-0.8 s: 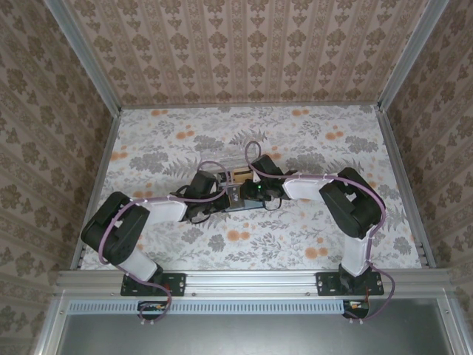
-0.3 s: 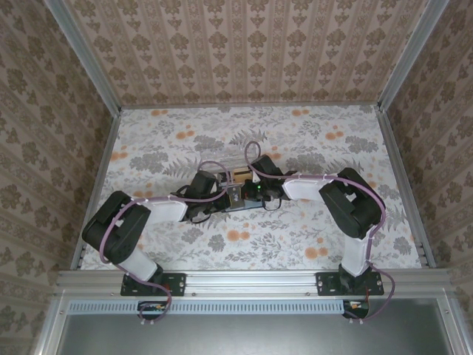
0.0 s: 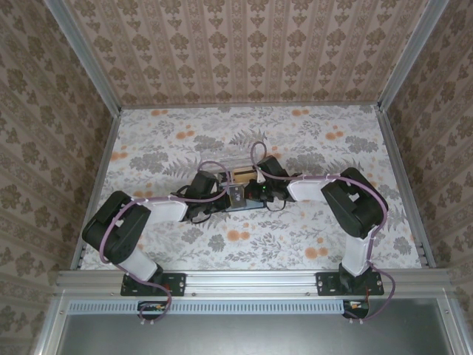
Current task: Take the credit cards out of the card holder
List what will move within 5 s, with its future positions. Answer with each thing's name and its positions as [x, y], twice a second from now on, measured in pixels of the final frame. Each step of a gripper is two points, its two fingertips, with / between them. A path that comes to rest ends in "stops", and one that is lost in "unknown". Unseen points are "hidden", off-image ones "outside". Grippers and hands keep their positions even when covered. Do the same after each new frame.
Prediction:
black credit card: [238, 196] [248, 195] [253, 188] [242, 184] hidden hidden hidden hidden hidden hidden hidden
robot's left gripper: [228, 203]/[228, 203] [228, 203]/[228, 203] [224, 202]/[226, 202] [184, 186]/[205, 180] [148, 196]/[169, 188] [141, 202]/[164, 192] stops
robot's right gripper: [245, 196]/[246, 196] [254, 193]/[255, 194] [262, 186]/[263, 186] [243, 178]/[244, 177] [224, 177]/[225, 176] [221, 178]/[221, 178] [218, 178]/[218, 177] [218, 181]/[217, 176] [217, 171]/[217, 166] [217, 179]/[217, 167] [218, 181]/[218, 169]

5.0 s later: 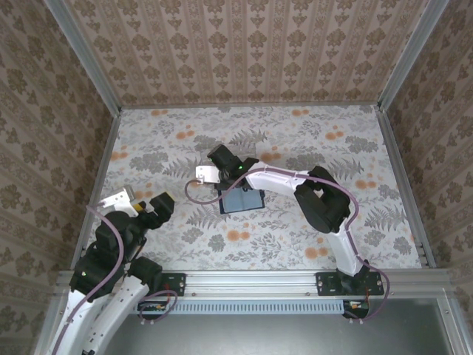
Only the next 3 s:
robot's left gripper: [144, 203]/[167, 193] [144, 203]/[167, 193] [147, 202]/[170, 193] [157, 197]/[183, 186] [131, 177]/[157, 169] [134, 174]/[160, 170] [138, 170]/[164, 168]
robot's right gripper: [218, 181]/[218, 169] [219, 175]/[219, 164] [224, 170]/[229, 158] [277, 165]/[304, 151] [324, 167]/[353, 169] [324, 165]/[350, 168] [318, 162]/[344, 164]

